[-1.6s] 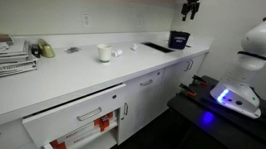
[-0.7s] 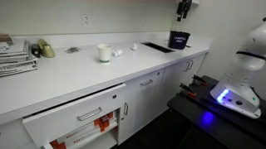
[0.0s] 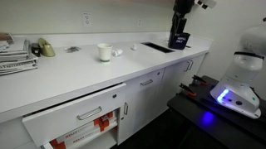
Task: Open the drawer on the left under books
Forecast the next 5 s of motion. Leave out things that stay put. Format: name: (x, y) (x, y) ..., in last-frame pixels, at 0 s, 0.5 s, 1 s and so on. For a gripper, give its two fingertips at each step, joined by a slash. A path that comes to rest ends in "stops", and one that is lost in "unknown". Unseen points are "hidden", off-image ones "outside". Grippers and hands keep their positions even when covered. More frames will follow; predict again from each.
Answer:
gripper: (172, 32)/(174, 40) (172, 36)/(177, 46) (167, 44)/(176, 56) (152, 51)/(163, 70) (150, 50)/(161, 69) (144, 57)/(151, 75) (135, 74)/(140, 90) (132, 76)/(137, 92) (122, 89)/(124, 105) (113, 96)/(113, 112) (112, 94)/(112, 110)

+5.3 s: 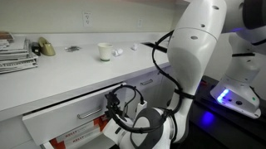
white drawer with wooden interior: (78, 114) (78, 114) (78, 114) (78, 114) (78, 114) (79, 116) (82, 118) (86, 120) (90, 122) stops
gripper: (107, 96)/(107, 112) (98, 101)/(98, 117) (94, 103)/(95, 119) (91, 105)/(92, 117) (90, 110)/(90, 113) (91, 113)/(91, 115) (97, 125)/(97, 126) (104, 139)/(104, 140) (107, 144)/(107, 146) outside outside

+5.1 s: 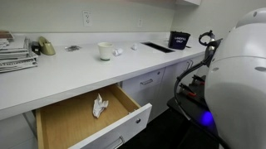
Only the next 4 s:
gripper: outside outside outside outside outside outside (163, 140)/outside (176, 89)/(177, 120) (179, 37)/(174, 57)

